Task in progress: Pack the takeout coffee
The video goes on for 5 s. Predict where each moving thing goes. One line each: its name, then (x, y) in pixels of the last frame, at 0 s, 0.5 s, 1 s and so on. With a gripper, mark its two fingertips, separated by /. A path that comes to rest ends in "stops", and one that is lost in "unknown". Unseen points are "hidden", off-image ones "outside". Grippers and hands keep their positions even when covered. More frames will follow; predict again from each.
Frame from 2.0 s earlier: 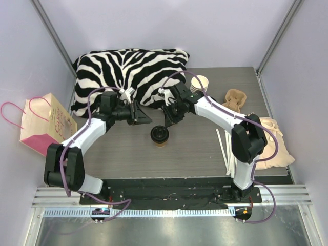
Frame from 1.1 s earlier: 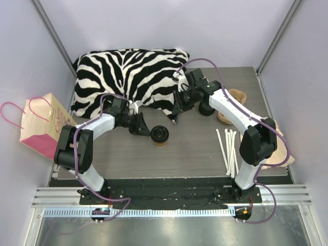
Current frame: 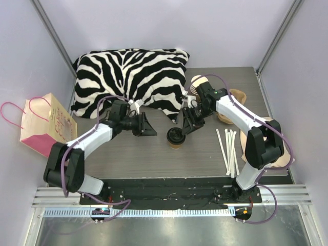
brown coffee cup with black lid: (176, 138) (169, 138) stops
robot's left gripper: (155, 135)/(157, 134) (150, 131)/(154, 133) (157, 132)/(160, 135) (158, 132)/(161, 135) (159, 132)/(162, 135) (161, 135)/(163, 137) (162, 135)/(162, 136) (162, 136)/(162, 136) (162, 136)/(162, 137) (165, 131)/(165, 131) (164, 132)/(164, 132)
robot's right gripper: (182, 134)/(186, 133) (176, 137)/(179, 136) (176, 131)/(178, 131) (175, 132)/(178, 132) (174, 132)/(177, 132) (173, 134)/(175, 133) stops

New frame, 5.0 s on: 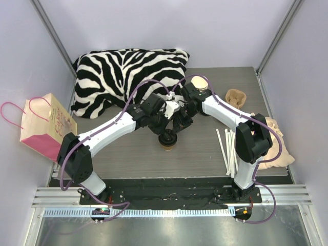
brown coffee cup with black lid: (168, 139) (168, 139) (168, 139) (168, 139) (168, 139) (168, 139) (168, 139) (167, 139) (166, 140) (164, 137) (161, 134)
robot's left gripper: (164, 131)/(164, 132) (164, 128)/(165, 129) (163, 131)/(164, 132) (165, 138)/(166, 140) (162, 144)/(163, 145) (171, 142)/(172, 143) (170, 141)/(171, 143) (154, 131)/(161, 138) (144, 129)/(154, 133) (144, 147)/(152, 144) (145, 141)/(150, 135)
robot's right gripper: (173, 133)/(174, 133) (173, 133)/(174, 133) (173, 133)/(174, 133) (173, 133)/(174, 133) (173, 133)/(174, 133) (173, 133)/(174, 133) (173, 133)/(174, 133) (167, 130)/(176, 127) (172, 146)/(182, 138) (174, 150)/(185, 141) (167, 151)/(177, 143)

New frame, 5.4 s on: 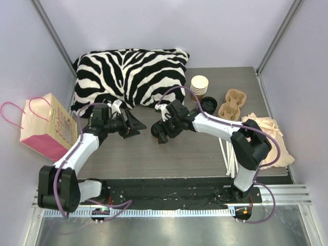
brown coffee cup with black lid: (159, 131) (147, 120) (137, 116) (131, 114) (127, 113) stops
robot's left gripper: (140, 132)/(146, 127) (122, 116)/(128, 110) (119, 116)/(126, 110) (119, 116)/(125, 111) (118, 117)/(125, 112) (118, 118)/(127, 113) (116, 125)/(128, 123) (115, 124)/(129, 126) (119, 121)/(133, 124) (120, 119)/(134, 122) (121, 118)/(134, 121)
robot's right gripper: (159, 143)/(168, 136) (146, 134)/(155, 128) (136, 130)/(144, 123) (130, 126)/(137, 119) (126, 125)/(135, 118) (135, 115)/(145, 107) (161, 110)/(174, 106) (200, 101)/(215, 97) (237, 112)/(244, 113) (239, 107)/(244, 109) (237, 106)/(241, 108)

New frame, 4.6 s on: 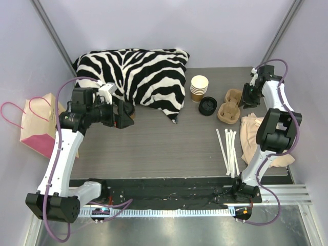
robot's left gripper: (120, 118)/(134, 122) (121, 118)/(134, 121) (122, 119)/(135, 121) (122, 119)/(135, 121) (122, 119)/(135, 121) (129, 119)/(141, 124) (139, 116)/(150, 123) stops
robot's right gripper: (239, 106)/(244, 108) (237, 107)/(241, 108) (237, 108)/(240, 109) (237, 109)/(239, 109) (239, 104)/(241, 105) (238, 105)/(240, 105) (236, 105)/(245, 105) (217, 113)/(224, 110) (220, 114)/(225, 112) (220, 115)/(223, 114) (220, 115)/(222, 115)

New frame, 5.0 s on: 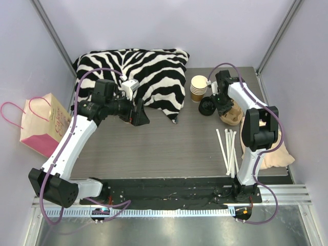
robot's left gripper: (138, 114)/(150, 121) (138, 114)/(150, 121) (140, 116)/(152, 123) (141, 116)/(152, 123) (141, 116)/(152, 123) (141, 116)/(152, 123) (142, 116)/(153, 123) (166, 119)/(176, 125) (173, 118)/(182, 124) stops
robot's right gripper: (220, 115)/(222, 115) (221, 115)/(221, 115) (221, 115)/(224, 114) (221, 116)/(224, 115) (221, 116)/(222, 116) (221, 115)/(221, 115) (222, 113)/(222, 113) (221, 116)/(228, 114) (224, 118)/(227, 117) stops

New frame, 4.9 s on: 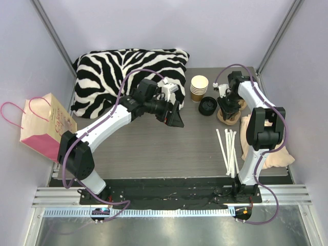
robot's left gripper: (175, 120)/(184, 126) (175, 120)/(185, 126) (177, 121)/(186, 127) (177, 122)/(186, 128) (177, 122)/(186, 128) (177, 122)/(187, 128) (177, 123)/(187, 129) (177, 123)/(187, 129) (179, 124)/(188, 130) (195, 120)/(204, 120) (212, 124)/(220, 119)

